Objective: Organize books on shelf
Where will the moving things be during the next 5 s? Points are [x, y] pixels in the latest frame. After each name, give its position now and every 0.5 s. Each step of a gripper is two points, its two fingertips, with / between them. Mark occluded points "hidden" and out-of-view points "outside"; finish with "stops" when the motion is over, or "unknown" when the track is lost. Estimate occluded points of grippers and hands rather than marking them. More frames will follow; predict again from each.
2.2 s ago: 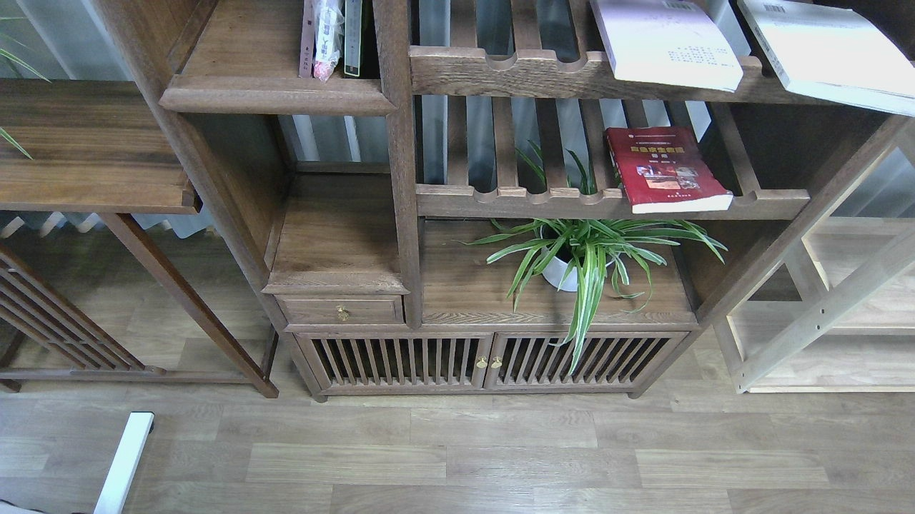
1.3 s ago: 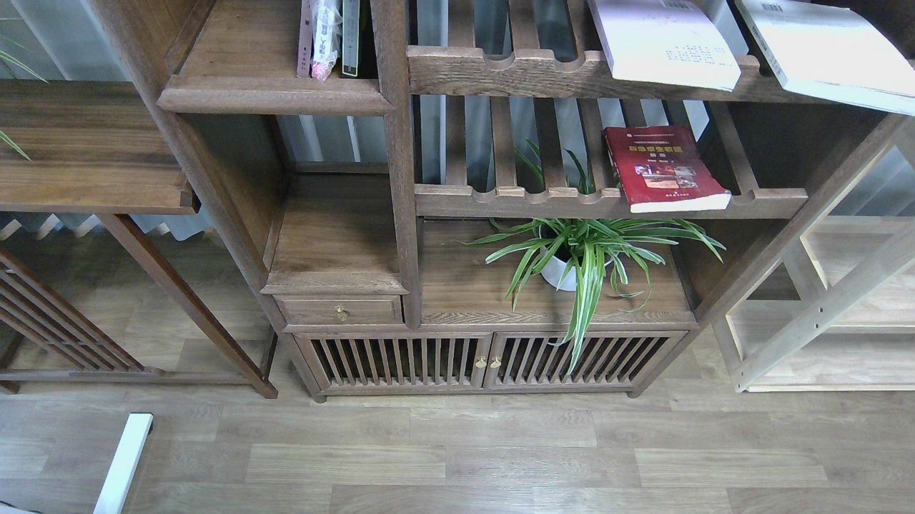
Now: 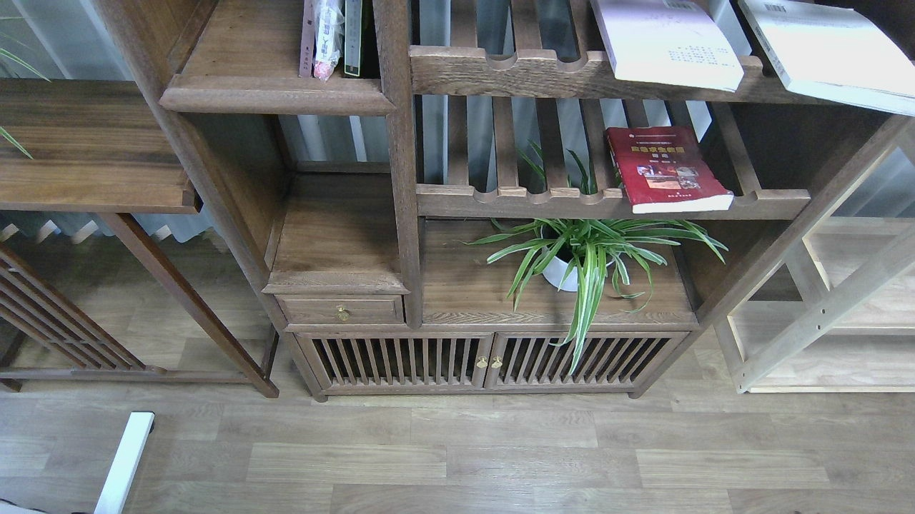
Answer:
left gripper: outside outside outside [193, 435]/[250, 449] [215, 354]/[268, 376] [169, 339]/[224, 365] [146, 333]/[204, 362] [137, 325]/[194, 358] [140, 317]/[197, 351] stops
right gripper: outside [832, 451]/[767, 463] [855, 381]/[792, 403] [869, 348]/[807, 376] [882, 327]/[828, 356] [914, 319]/[876, 346] outside outside outside outside outside

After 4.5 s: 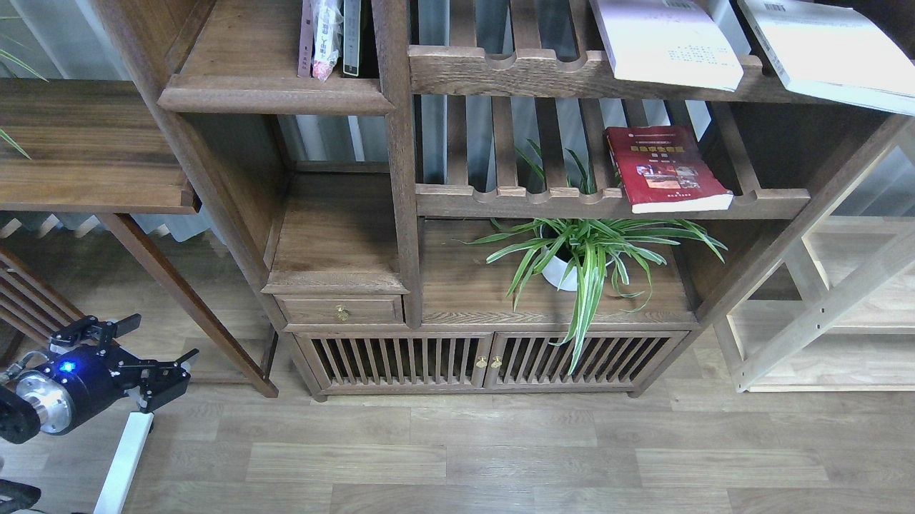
yellow-green and white book: [832, 54] [832, 54] [832, 54] [833, 54] [833, 53] [833, 51] [837, 46] [846, 36] [866, 21] [894, 10] [903, 4]
left gripper: [140, 317]/[197, 351] [138, 316]/[196, 350] [137, 316]/[196, 348] [134, 312]/[193, 346] [131, 309]/[191, 343] [129, 307]/[189, 341] [124, 307]/[185, 340] [116, 308]/[179, 340] [109, 305]/[172, 337] stops
right gripper: outside outside [909, 94]/[858, 143] [893, 78]/[851, 135] [876, 61]/[843, 127] [859, 53]/[839, 119] [868, 54]/[859, 99] [883, 45]/[880, 80] [905, 28]/[900, 62] outside outside

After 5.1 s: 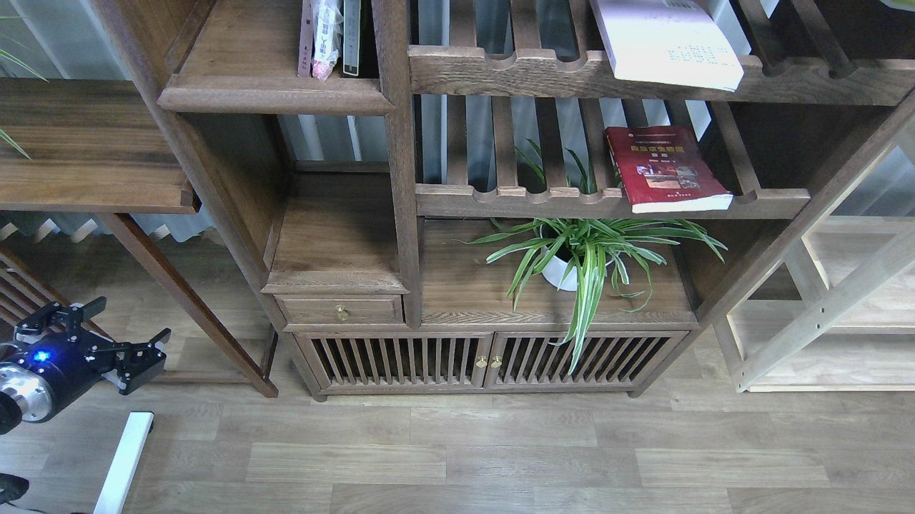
yellow-green and white book: [904, 3] [904, 6] hidden [904, 40] [894, 102] [901, 174] [905, 214] hidden [866, 332] [759, 360] [678, 371]
left gripper: [106, 300]/[170, 331] [104, 300]/[169, 331] [104, 301]/[169, 333] [104, 301]/[169, 333] [109, 303]/[173, 333] [120, 304]/[182, 335] [135, 308]/[196, 339] [163, 315]/[219, 347] [189, 321]/[244, 352] [233, 323]/[284, 358] [313, 325]/[347, 375]
right gripper: outside outside outside outside outside outside outside outside [906, 336]/[898, 350] [810, 360]/[804, 378] [723, 367]/[720, 385]

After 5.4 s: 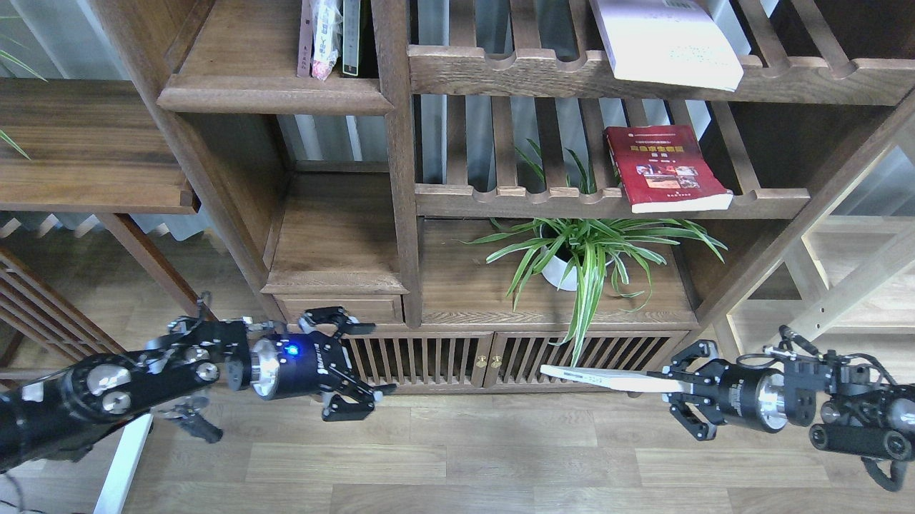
yellow-green and white book: [616, 380] [579, 371] [526, 362] [489, 349] [474, 341] [473, 346] [479, 351] [484, 351] [493, 356] [473, 332] [429, 283]
left gripper: [375, 327]/[395, 387] [409, 345]/[419, 410] [425, 341]/[428, 408] [437, 328]/[438, 393] [445, 317]/[445, 382] [453, 328]/[456, 369] [457, 343]/[464, 363] [459, 344]/[466, 363] [458, 345]/[465, 364] [440, 324]/[448, 340] [397, 279]/[408, 295]
right gripper: [656, 373]/[656, 390] [621, 362]/[619, 381] [570, 353]/[570, 372] [528, 338]/[530, 357] [504, 328]/[508, 348] [497, 327]/[501, 346] [497, 322]/[501, 349] [514, 312]/[516, 356] [570, 299]/[569, 363] [662, 313]/[655, 376] [709, 344]/[696, 405]

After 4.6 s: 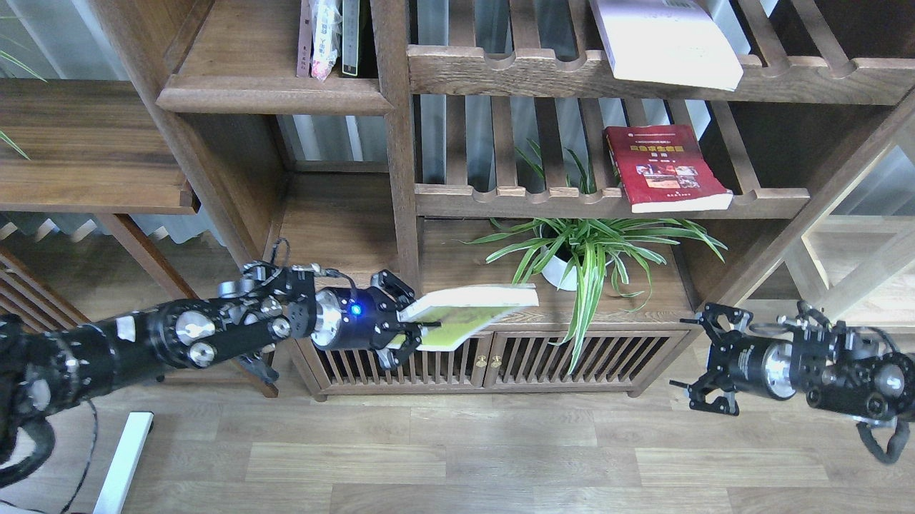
yellow-green and white book: [463, 314] [415, 270] [317, 202] [173, 98] [132, 46] [123, 22] [179, 14] [197, 13] [214, 18] [238, 16] [253, 12]
left gripper: [432, 308]/[440, 324] [383, 267]/[395, 283] [298, 203]/[309, 219] [173, 112]/[183, 126] [119, 41]/[129, 54] [113, 5]/[122, 18] [164, 0]/[174, 0] [185, 0]/[197, 0] [211, 0]/[224, 0] outside outside
right gripper: [681, 320]/[671, 381] [720, 354]/[706, 414] [733, 365]/[715, 424] [735, 370]/[716, 427] [731, 374]/[712, 433] [731, 381]/[712, 440] [732, 381]/[713, 440] [733, 385]/[716, 444] [733, 393]/[716, 452] stops

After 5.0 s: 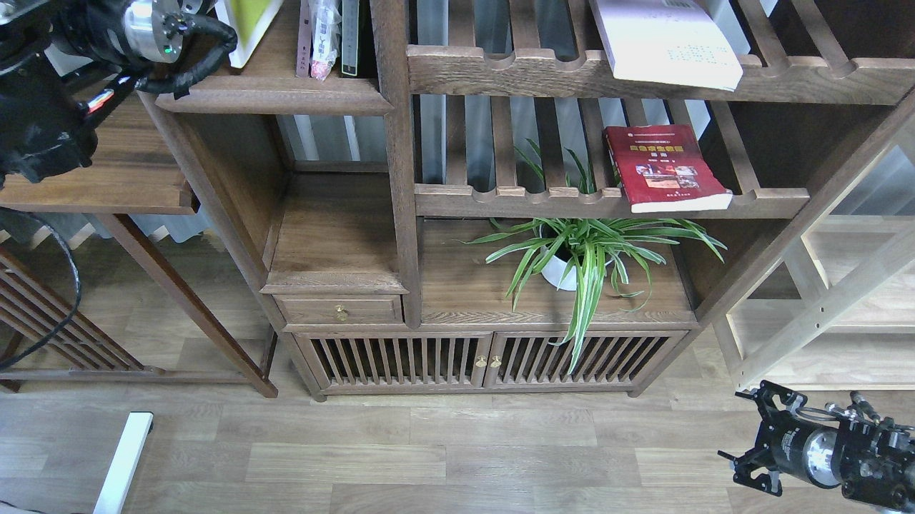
yellow-green and white book: [253, 11] [259, 11] [270, 12] [285, 14] [290, 17] [285, 19] [284, 19] [283, 23] stops
left gripper: outside outside outside outside outside outside outside [279, 0]/[329, 0] [275, 0]/[333, 0] [264, 0]/[327, 0] [243, 0]/[306, 0]
right gripper: [735, 393]/[718, 453] [737, 397]/[720, 456] [738, 400]/[721, 458] [738, 400]/[721, 459] [737, 402]/[720, 460] [738, 401]/[722, 461] [741, 400]/[723, 458] [742, 405]/[725, 464] stops

